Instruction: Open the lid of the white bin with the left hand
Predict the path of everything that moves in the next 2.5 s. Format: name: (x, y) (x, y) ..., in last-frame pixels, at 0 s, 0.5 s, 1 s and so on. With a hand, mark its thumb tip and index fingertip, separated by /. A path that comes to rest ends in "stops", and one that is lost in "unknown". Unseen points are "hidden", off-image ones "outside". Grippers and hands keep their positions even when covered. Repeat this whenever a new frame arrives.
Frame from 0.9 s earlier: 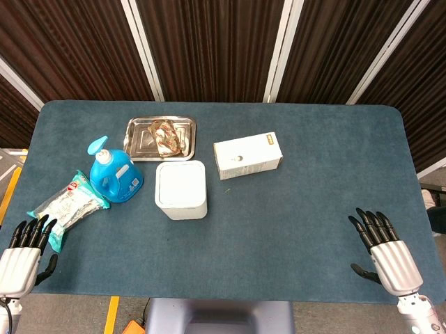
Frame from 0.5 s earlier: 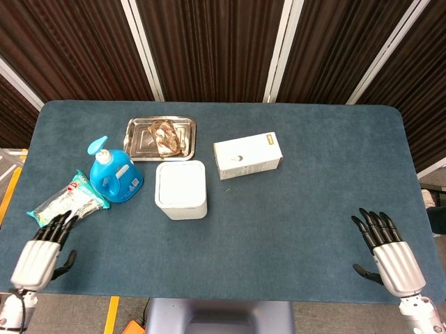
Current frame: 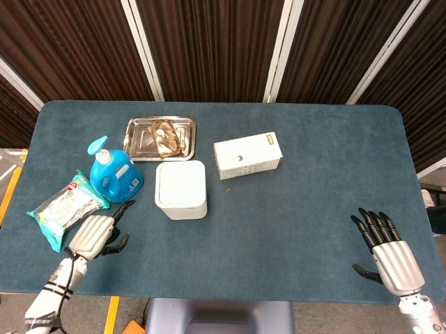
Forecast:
left robot hand: (127, 236)/(134, 202) (156, 223)/(162, 188) (169, 225)/(176, 192) (170, 227)/(179, 191) (145, 229)/(153, 192) (78, 254)/(82, 218)

